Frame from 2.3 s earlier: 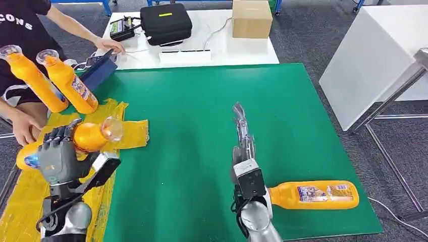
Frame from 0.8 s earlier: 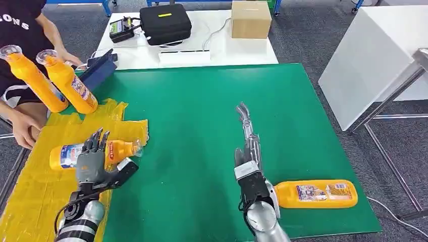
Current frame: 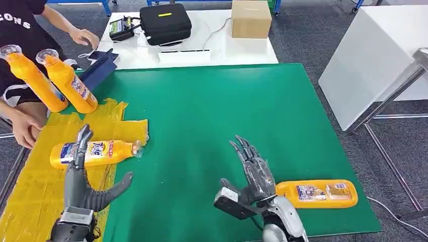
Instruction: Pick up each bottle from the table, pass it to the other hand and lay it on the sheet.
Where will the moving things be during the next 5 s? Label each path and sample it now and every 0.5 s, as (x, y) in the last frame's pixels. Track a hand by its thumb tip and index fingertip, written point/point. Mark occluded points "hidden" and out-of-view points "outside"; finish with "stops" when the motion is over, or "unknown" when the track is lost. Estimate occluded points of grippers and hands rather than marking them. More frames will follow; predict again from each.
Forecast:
orange detergent bottle: (311, 195) (311, 195) (311, 195) (311, 195) (311, 194) (312, 193) (307, 190) (280, 166) (247, 161) (214, 162) (181, 163)
left robot hand: (131, 174)/(90, 130) (116, 175)/(71, 141) (119, 174)/(75, 141) (121, 172)/(79, 141) (121, 173)/(80, 141) (124, 173)/(84, 143) (128, 174)/(89, 143) (155, 186)/(129, 146) (166, 187)/(144, 146) (172, 185)/(150, 145) (178, 182)/(157, 145)
right robot hand: (222, 181)/(231, 142) (261, 197)/(267, 164) (285, 204)/(291, 166) (305, 211)/(312, 168) (308, 215)/(317, 174) (311, 214)/(320, 177) (308, 208)/(320, 177) (287, 187)/(292, 156) (255, 184)/(260, 154) (221, 187)/(228, 157) (187, 191)/(196, 160)
human hand on the right: (87, 45)/(96, 49) (88, 47)/(95, 49) (93, 48)/(100, 50) (98, 48)/(105, 50) (98, 47)/(106, 50) (98, 48)/(106, 51) (96, 50)/(103, 53) stops

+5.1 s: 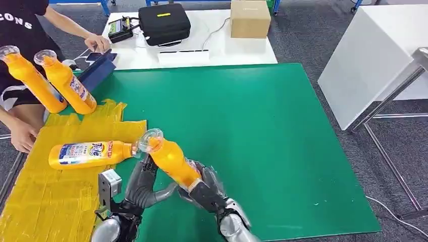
orange detergent bottle: (94, 153) (94, 153) (94, 153) (94, 153) (94, 153) (94, 153) (95, 151) (96, 146) (97, 140) (98, 133) (99, 126)
orange detergent bottle: (175, 163) (166, 167) (163, 169) (158, 169) (151, 168) (117, 179) (96, 183) (94, 174) (95, 167) (98, 160) (100, 153)
left robot hand: (179, 182)/(158, 144) (173, 180)/(159, 139) (171, 176)/(162, 145) (166, 175)/(160, 147) (160, 175)/(151, 146) (138, 184)/(137, 157) (124, 187)/(128, 162) (123, 179)/(126, 157) (123, 171)/(126, 149) (124, 162)/(126, 139) (124, 153)/(126, 130)
right robot hand: (181, 191)/(189, 161) (174, 195)/(181, 164) (172, 197)/(178, 166) (168, 195)/(182, 161) (163, 190)/(189, 152) (193, 175)/(215, 140) (210, 166)/(230, 132) (208, 165)/(229, 128) (204, 166)/(224, 128) (198, 168)/(217, 129) (192, 169)/(209, 130)
human hand on the right: (93, 50)/(102, 52) (90, 52)/(102, 50) (93, 52)/(108, 49) (97, 51)/(112, 49) (98, 51)/(114, 51) (98, 49)/(113, 50) (99, 48)/(111, 49) (99, 49)/(109, 50) stops

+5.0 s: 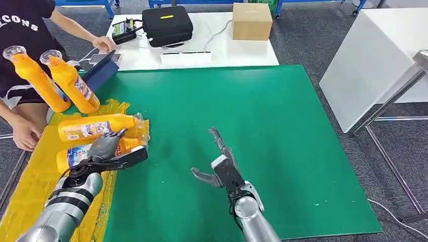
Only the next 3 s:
orange detergent bottle: (99, 126) (101, 118) stops
orange detergent bottle: (100, 153) (100, 154) (106, 161) stops
left robot hand: (124, 153)/(126, 130) (125, 153)/(124, 129) (134, 158)/(136, 135) (98, 167)/(94, 131) (117, 176)/(107, 137) (150, 183)/(133, 145) (177, 190)/(154, 152)
right robot hand: (192, 169)/(209, 130) (191, 171)/(207, 132) (194, 172)/(211, 133) (197, 173)/(215, 132) (208, 178)/(218, 136) (220, 185)/(220, 141) (229, 190)/(222, 144)
human hand on the left: (41, 136)/(35, 147) (40, 136)/(35, 148) (39, 136)/(33, 148) (38, 135)/(32, 147) (51, 134)/(46, 145) (67, 132)/(63, 144) (80, 131)/(77, 142)
human hand on the right: (102, 50)/(110, 52) (87, 53)/(107, 49) (88, 55)/(106, 51) (93, 54)/(110, 50) stops

